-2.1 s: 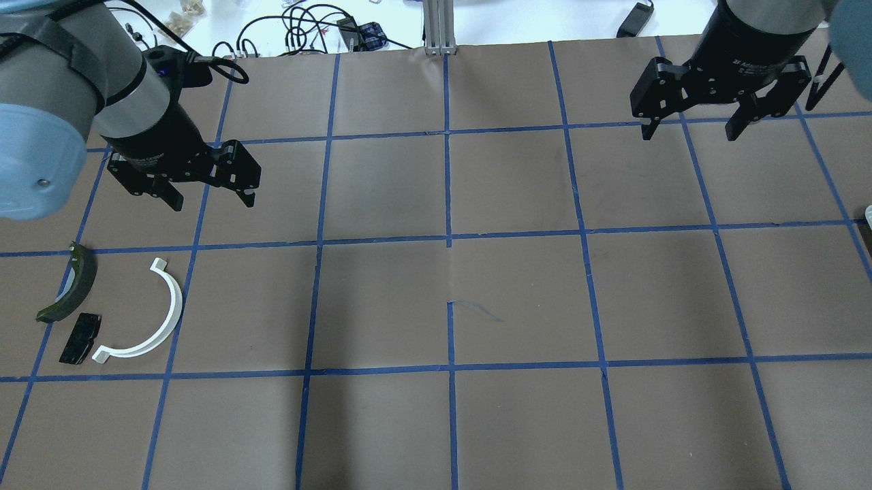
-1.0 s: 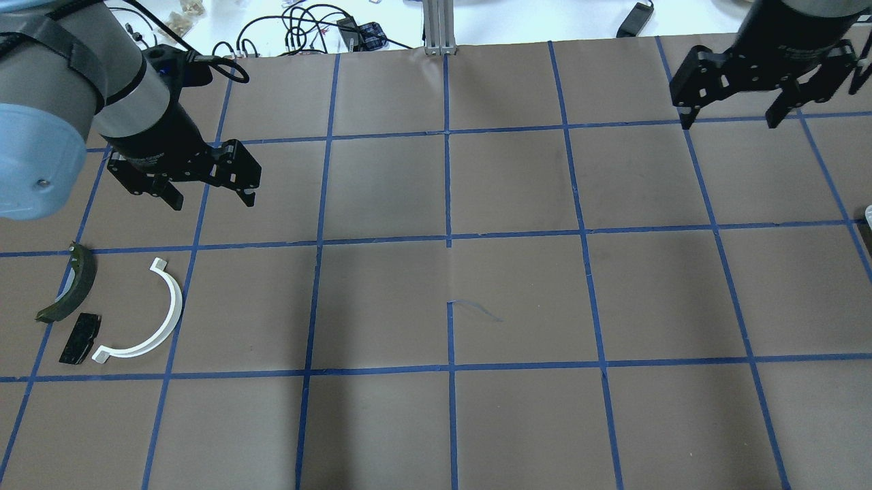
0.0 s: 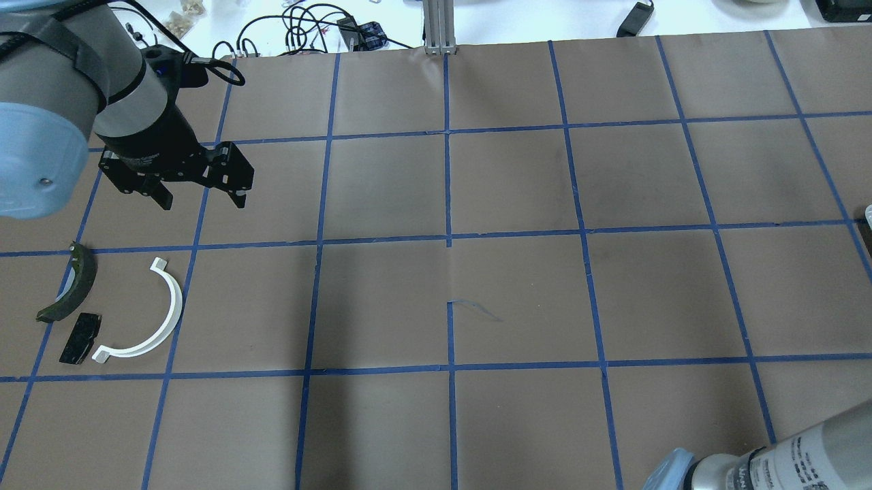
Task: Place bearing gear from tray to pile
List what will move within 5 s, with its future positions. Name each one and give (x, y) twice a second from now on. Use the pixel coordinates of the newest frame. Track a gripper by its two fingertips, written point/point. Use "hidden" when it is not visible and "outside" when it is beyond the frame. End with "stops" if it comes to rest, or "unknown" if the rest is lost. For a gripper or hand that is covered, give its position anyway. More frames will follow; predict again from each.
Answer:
small black bearing gear: hidden hidden hidden hidden hidden hidden hidden (815, 151) (706, 150) (521, 174) (434, 222)
robot's left gripper: (174, 204)/(241, 202) (174, 199)/(241, 198) (175, 201)/(241, 199) (176, 202)/(242, 200) (176, 203)/(242, 201) (176, 203)/(242, 201) (176, 203)/(242, 201) (177, 203)/(243, 201) (178, 203)/(244, 202) (178, 199)/(244, 197) (189, 196)/(254, 192)
robot's right gripper: outside outside outside outside outside outside outside outside (673, 141)/(689, 140) (498, 176)/(511, 180) (429, 228)/(441, 232)

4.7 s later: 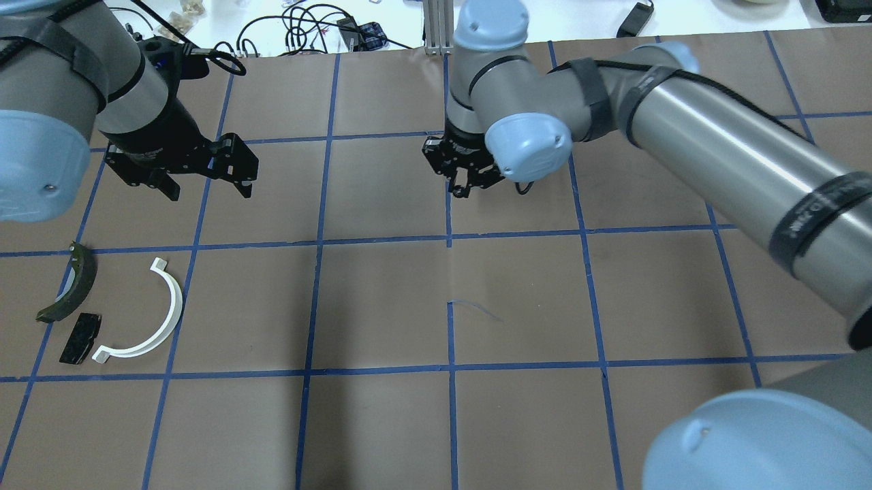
small black bearing gear: (459, 191) (421, 238) (417, 242) (417, 242) (417, 242) (417, 242) (417, 242) (417, 242) (417, 242) (412, 240) (368, 220)
robot's left gripper: (182, 195)/(247, 192) (189, 197)/(254, 193) (191, 201)/(256, 197) (212, 202)/(273, 198) (289, 200)/(345, 199) (353, 209)/(403, 212) (381, 222)/(426, 227) (392, 230)/(434, 236) (396, 239)/(433, 245) (406, 239)/(420, 241) (400, 224)/(412, 226)
robot's right gripper: (461, 193)/(473, 197) (425, 235)/(437, 239) (442, 193)/(487, 205) (589, 147)/(645, 151) (779, 150)/(839, 140) outside outside outside outside outside outside

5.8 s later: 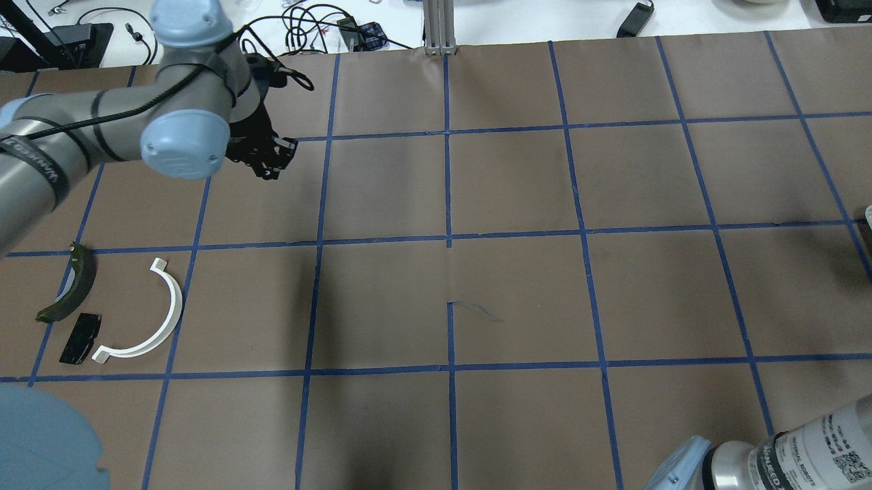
small black bearing gear: (270, 174) (172, 185) (113, 222) (80, 262) (102, 277) (128, 289) (133, 296) stops
small black bearing gear: hidden hidden hidden (785, 189) (612, 198) (463, 234) (437, 248) (454, 270) stops
robot's left gripper: (265, 174)/(279, 176) (165, 183)/(179, 186) (102, 229)/(115, 231) (79, 267)/(91, 269) (104, 275)/(115, 276) (125, 287)/(135, 288) (130, 292)/(142, 293) (105, 274)/(145, 278) (144, 194)/(191, 197) (277, 175)/(327, 175) (370, 204)/(418, 206)
robot's right gripper: outside outside outside (745, 185)/(759, 181) (565, 208)/(580, 208) (461, 239)/(474, 242) (435, 253)/(452, 256) (424, 208)/(474, 221) (486, 116)/(548, 123) (596, 92)/(668, 83) (621, 120)/(680, 113)

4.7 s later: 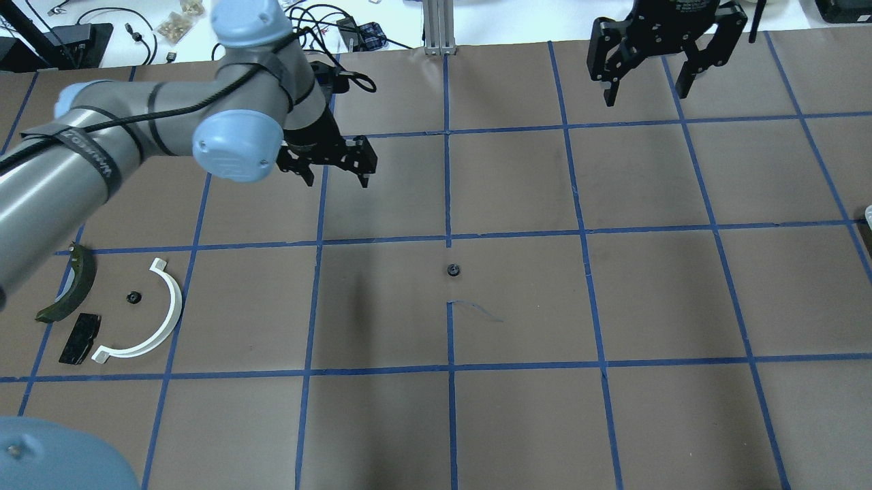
small black bearing gear: (454, 270) (454, 270) (454, 270) (454, 270) (454, 270) (454, 270) (451, 267) (440, 256) (387, 211) (218, 169) (116, 193)
robot's left gripper: (315, 183)/(365, 184) (387, 218)/(435, 220) (419, 246)/(465, 250) (425, 263)/(471, 268) (430, 264)/(467, 269) (433, 265)/(465, 269) (435, 267)/(463, 270) (441, 259)/(454, 261) (383, 209)/(396, 210) (217, 166)/(229, 167) (107, 191)/(118, 193)

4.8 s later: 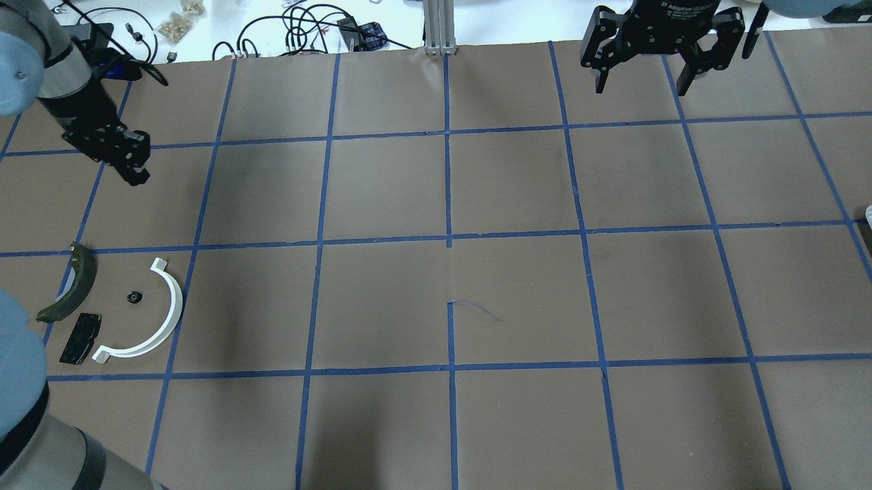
small black bearing gear: (138, 178) (92, 213) (89, 232) (110, 262) (122, 280) (121, 282) (117, 285) (117, 289) (121, 295) stops
robot's left gripper: (134, 178)/(146, 180) (86, 214)/(97, 216) (99, 247)/(109, 249) (115, 268)/(125, 269) (121, 281)/(131, 282) (116, 282)/(127, 284) (111, 283)/(122, 285) (113, 286)/(124, 288) (98, 279)/(130, 285) (75, 236)/(114, 240) (83, 163)/(134, 162)
robot's right gripper: (603, 89)/(679, 89) (604, 92)/(679, 92) (590, 92)/(664, 94) stops

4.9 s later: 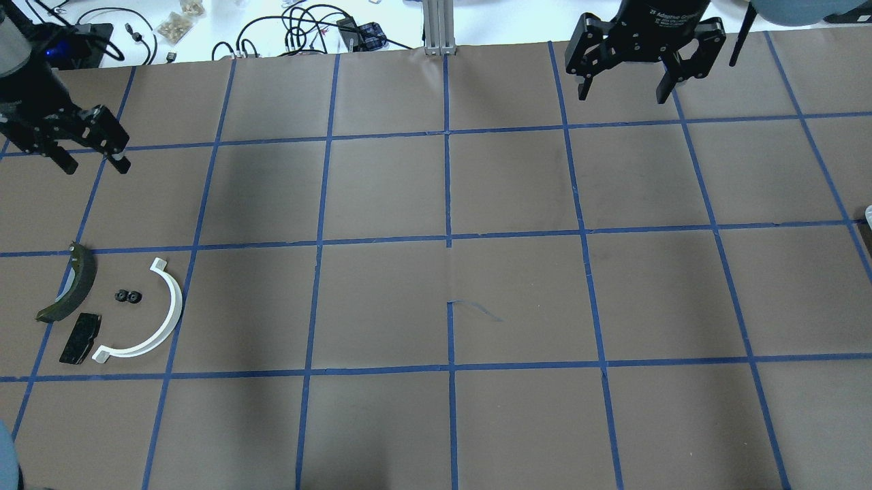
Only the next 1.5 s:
robot's left gripper: (78, 171)/(127, 170) (150, 133)/(214, 131) (214, 138)/(282, 137) (220, 143)/(289, 142)

